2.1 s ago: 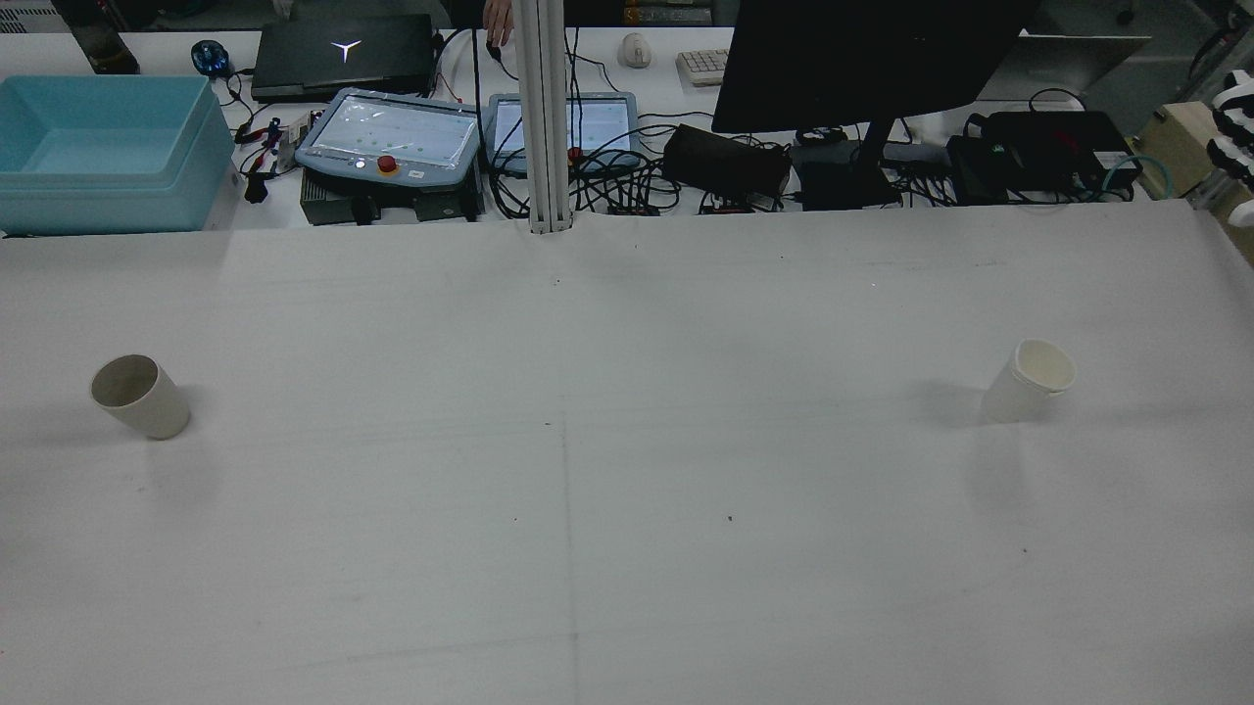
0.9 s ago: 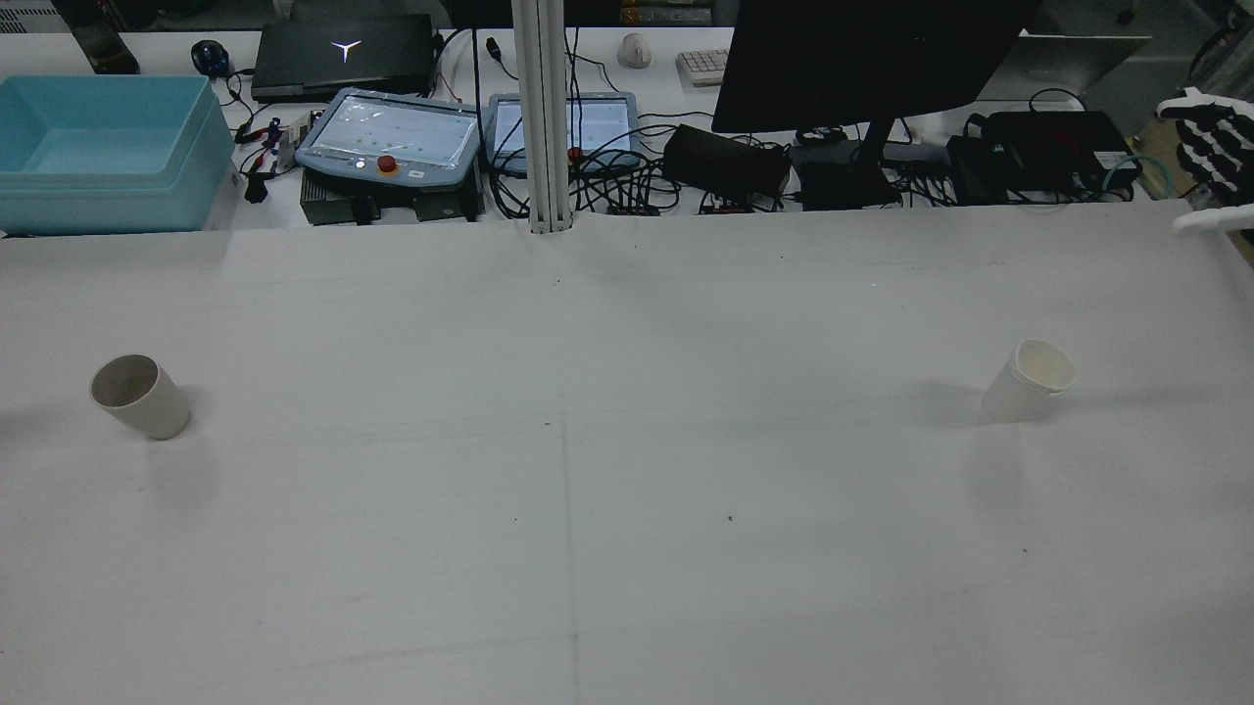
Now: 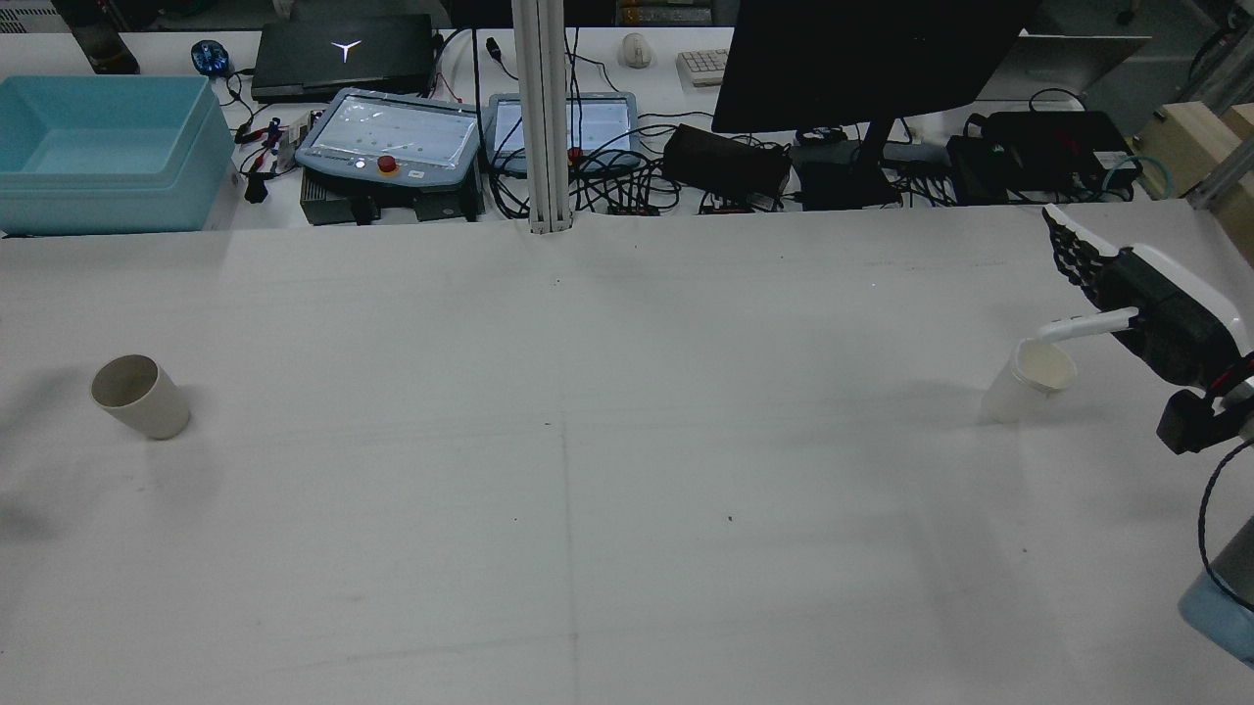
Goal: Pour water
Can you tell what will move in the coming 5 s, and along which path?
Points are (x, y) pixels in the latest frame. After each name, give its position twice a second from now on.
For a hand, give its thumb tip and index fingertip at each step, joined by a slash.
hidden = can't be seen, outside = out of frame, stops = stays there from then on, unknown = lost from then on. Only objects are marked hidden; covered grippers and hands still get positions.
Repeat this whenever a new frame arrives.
left robot hand: outside (10, 489)/(68, 319) (24, 486)/(90, 317) (58, 482)/(106, 317) (95, 478)/(125, 316) (115, 471)/(144, 312) (134, 469)/(168, 326) (147, 468)/(174, 364) (155, 451)/(164, 377) (161, 424)/(163, 373) (170, 413)/(172, 367)
right robot hand: (1033, 335)/(1046, 206) (1052, 348)/(1061, 221) (1148, 359)/(1149, 247) (1184, 369)/(1188, 253) (1182, 370)/(1189, 253) (1184, 370)/(1190, 255) (1187, 370)/(1192, 255) (1189, 371)/(1194, 258) (1192, 373)/(1198, 259) (1196, 374)/(1202, 259) (1189, 385)/(1200, 267)

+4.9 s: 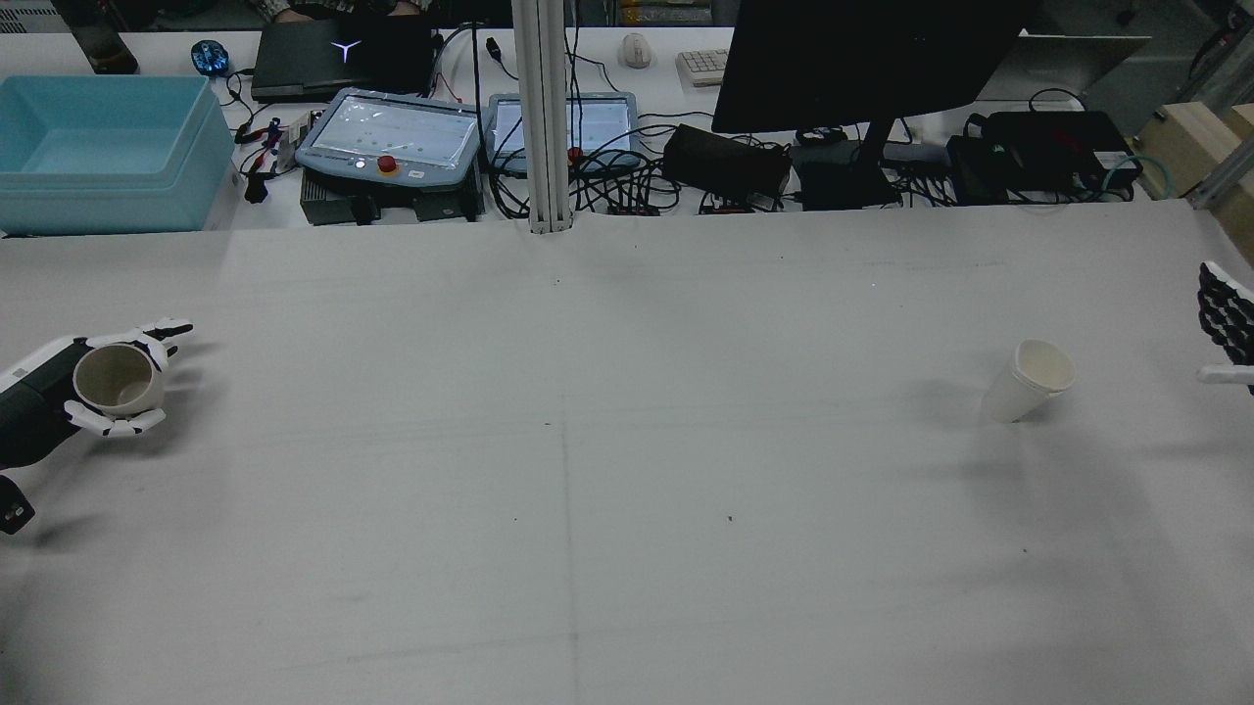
beige paper cup: (122, 386) (140, 381) (141, 376) (138, 376) (136, 376) (131, 378) (132, 379) (157, 374) (296, 379) (439, 389) (500, 385)
white paper cup: (1029, 380) (1029, 380) (1029, 380) (1029, 380) (1029, 380) (1030, 372) (1039, 353) (1080, 295) (1143, 155) (1135, 59) (994, 150)
left robot hand: (165, 413)/(167, 368) (185, 411)/(189, 365) (186, 408)/(190, 361) (184, 407)/(188, 361) (181, 407)/(185, 362) (176, 409)/(180, 364) (177, 410)/(181, 365) (202, 406)/(208, 359) (332, 416)/(343, 367) (461, 434)/(476, 383) (519, 431)/(537, 380)
right robot hand: (1199, 376)/(1207, 260) (1160, 410)/(1182, 284) (1097, 422)/(1110, 291) (1055, 428)/(1063, 298) (1016, 434)/(1019, 304) (1009, 414)/(1002, 321) (1016, 382)/(1001, 322) (1050, 324)/(1037, 249) (1101, 198)/(1095, 117) (1083, 113)/(1090, 20) (959, 205)/(960, 104)

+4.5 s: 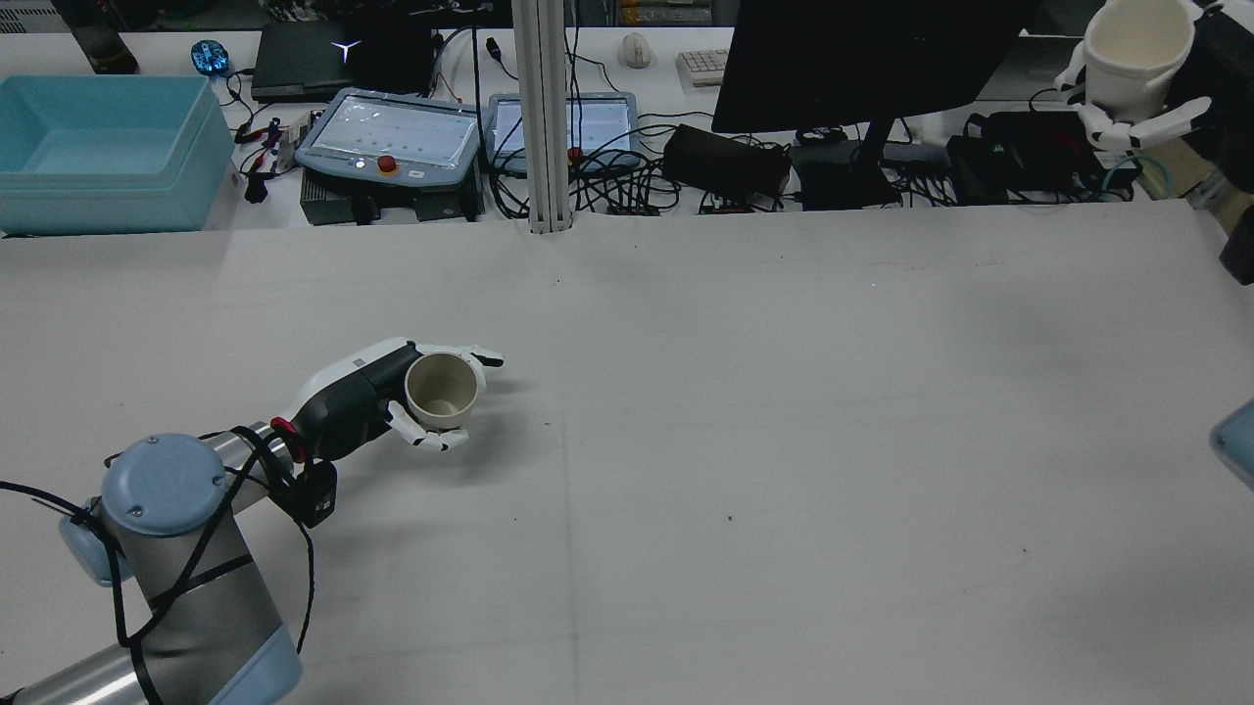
beige paper cup: (445, 390) (502, 384) (560, 379) (583, 379) (527, 391) (383, 401) (233, 383) (140, 382) (114, 397) (99, 413) (82, 403)
white paper cup: (1134, 55) (988, 155) (841, 254) (790, 291) (905, 230) (1088, 185) (1193, 256) (1252, 309) hidden (1160, 354) (1132, 362)
left robot hand: (466, 435)/(482, 384) (521, 431)/(540, 380) (575, 427)/(597, 376) (598, 428)/(620, 377) (547, 440)/(567, 389) (410, 446)/(430, 395) (271, 423)/(285, 372) (181, 419)/(192, 370) (157, 432)/(166, 384) (142, 444)/(148, 401) (127, 435)/(133, 392)
right robot hand: (1082, 110)/(1089, 16) (953, 209)/(954, 108) (825, 309)/(819, 200) (780, 347)/(772, 236) (882, 286)/(874, 185) (1056, 234)/(1043, 143) (1165, 291)/(1154, 198) (1244, 341)/(1240, 251) outside (1230, 327)/(1246, 231) (1217, 304)/(1242, 182)

